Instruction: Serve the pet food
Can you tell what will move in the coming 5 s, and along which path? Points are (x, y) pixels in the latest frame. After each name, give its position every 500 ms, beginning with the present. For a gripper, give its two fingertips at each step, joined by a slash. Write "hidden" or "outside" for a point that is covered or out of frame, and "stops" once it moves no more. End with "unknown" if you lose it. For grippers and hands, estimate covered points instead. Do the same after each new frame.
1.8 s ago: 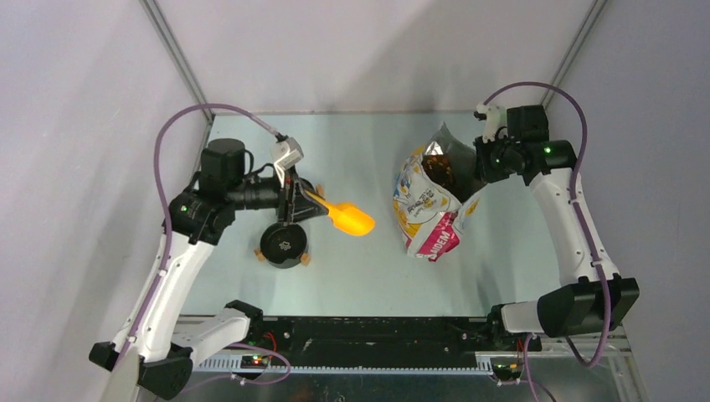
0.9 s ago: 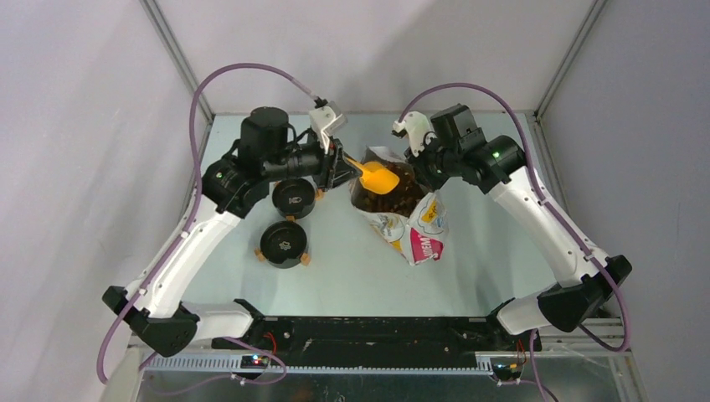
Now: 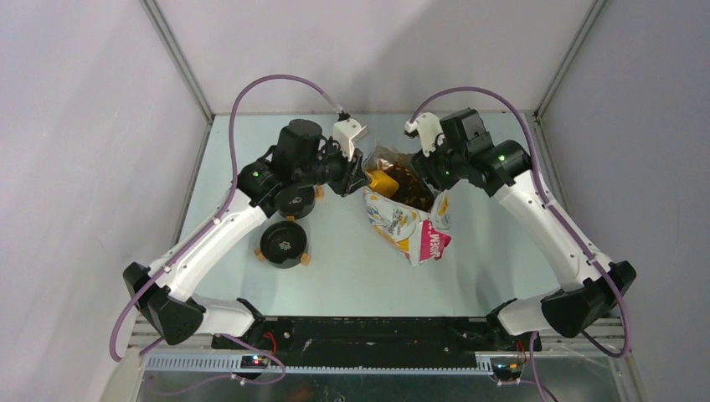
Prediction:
orange plastic scoop: (377, 182) (377, 181) (377, 183) (386, 188) (395, 192) (399, 185) (391, 174) (389, 174) (409, 178) (409, 173) (407, 170)
robot's left gripper: (365, 174)/(370, 179) (366, 172)/(371, 176) (367, 174)/(373, 177) (382, 184)/(388, 188) (383, 192)/(388, 194) (382, 177)/(385, 176) (356, 166)/(358, 163) (373, 173)/(374, 169) (373, 166)/(374, 161) (374, 163)/(374, 158) (379, 164)/(379, 159)
robot's right gripper: (424, 184)/(437, 172) (430, 174)/(430, 174) (418, 178)/(418, 178) (422, 177)/(422, 177) (423, 177)/(423, 177) (429, 175)/(429, 175) (441, 173)/(441, 173) stops

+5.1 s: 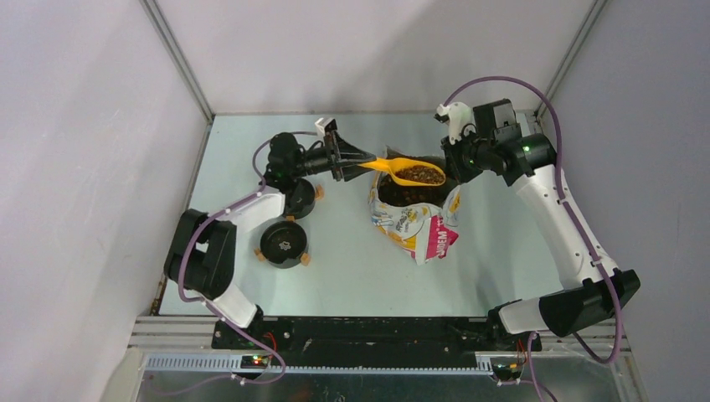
orange plastic scoop: (408, 170) (371, 151) (332, 136) (297, 153) (277, 172) (268, 188) (264, 196) (262, 200) (264, 193) (264, 189) (266, 179)
robot's left gripper: (376, 163)/(375, 157) (350, 148)/(349, 143) (299, 138)/(297, 133) (267, 165)/(265, 160) (249, 186)/(247, 182) (245, 200)/(244, 195) (237, 202)/(238, 197) (238, 202)/(240, 197) (244, 191)/(247, 187) (249, 187)/(254, 185) (248, 180)/(254, 179)

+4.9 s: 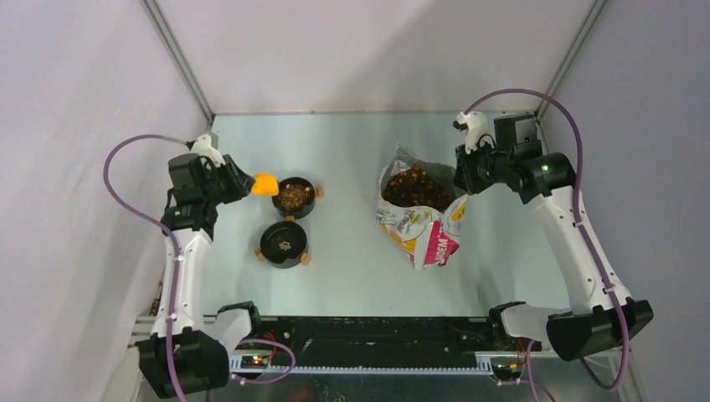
orange plastic scoop: (262, 184) (279, 162) (359, 156) (392, 181) (396, 176) hidden (404, 197) (405, 194) (402, 184) (396, 172) (396, 168)
robot's left gripper: (247, 181)/(253, 179) (262, 164)/(269, 165) (330, 150)/(333, 155) (377, 170)/(382, 174) (388, 168)/(394, 174) (392, 183)/(397, 188) (400, 196)/(405, 200) (391, 188)/(395, 189) (381, 167)/(384, 166) (364, 165)/(365, 161) (360, 166)/(360, 162)
robot's right gripper: (453, 182)/(453, 182) (452, 180)/(452, 180) (442, 181)/(442, 181) (438, 177)/(438, 177) (425, 171)/(425, 171) (434, 171)/(434, 171) (438, 172)/(438, 172) stops

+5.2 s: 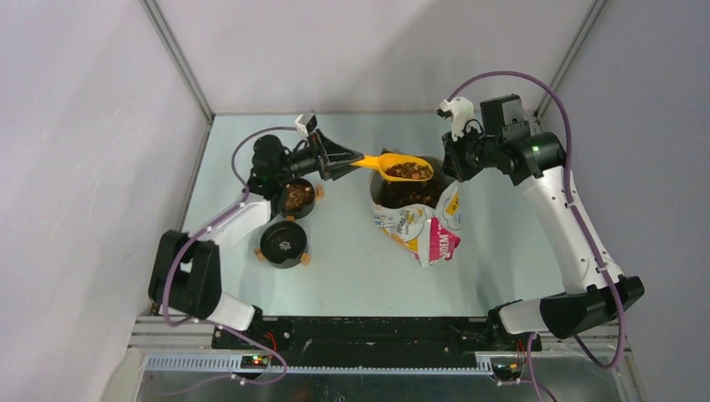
orange plastic scoop: (396, 167) (399, 176) (391, 171) (349, 163) (309, 169) (297, 191) (293, 209) (289, 221) (281, 229) (271, 238) (263, 244)
robot's left gripper: (364, 161)/(364, 156) (368, 170)/(367, 165) (358, 165)/(357, 160) (317, 161)/(316, 156) (276, 177)/(274, 172) (267, 203)/(265, 198) (264, 219)/(263, 214) (265, 230)/(264, 225) (258, 234)/(258, 229) (247, 241)/(248, 236) (240, 247)/(242, 241)

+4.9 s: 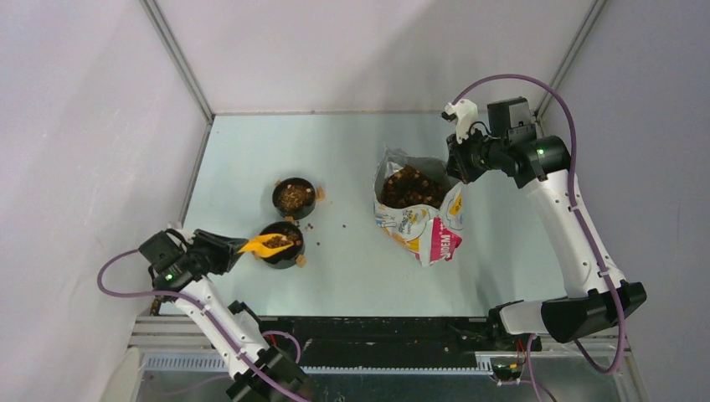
orange plastic scoop: (264, 244) (261, 241) (261, 230) (264, 222) (266, 214) (267, 206) (259, 212) (293, 187) (359, 165) (381, 165) (389, 171)
robot's left gripper: (243, 247)/(245, 241) (238, 244)/(241, 238) (240, 225)/(244, 221) (248, 208)/(253, 204) (255, 185)/(261, 182) (257, 178)/(262, 176) (249, 184)/(256, 182) (281, 169)/(287, 169) (354, 123)/(360, 127) (403, 141)/(409, 145) (402, 154)/(408, 157)

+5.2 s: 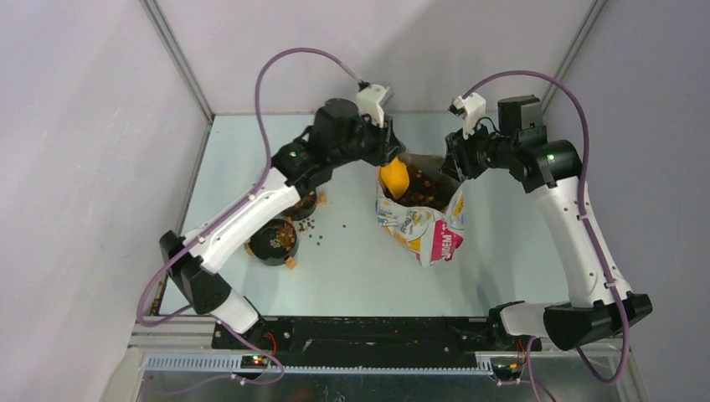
orange plastic scoop: (393, 173) (403, 166) (413, 173) (409, 182) (402, 174) (407, 158) (421, 174) (425, 174) hidden (423, 183) (420, 174)
robot's left gripper: (398, 144)/(404, 147) (392, 120)/(395, 121) (394, 141)/(396, 142) (380, 168)/(382, 172) (375, 163)/(378, 167) (381, 143)/(386, 146) (412, 164)/(417, 169) (414, 173)/(419, 178) (419, 188)/(424, 192) (413, 183)/(418, 184) (393, 158)/(397, 156)
robot's right gripper: (440, 169)/(449, 162) (422, 169)/(432, 149) (420, 166)/(420, 166) (413, 176)/(414, 175) (437, 164)/(450, 147) (453, 171)/(469, 160) (464, 175)/(464, 175) (462, 175)/(462, 175) (464, 176)/(464, 176) stops

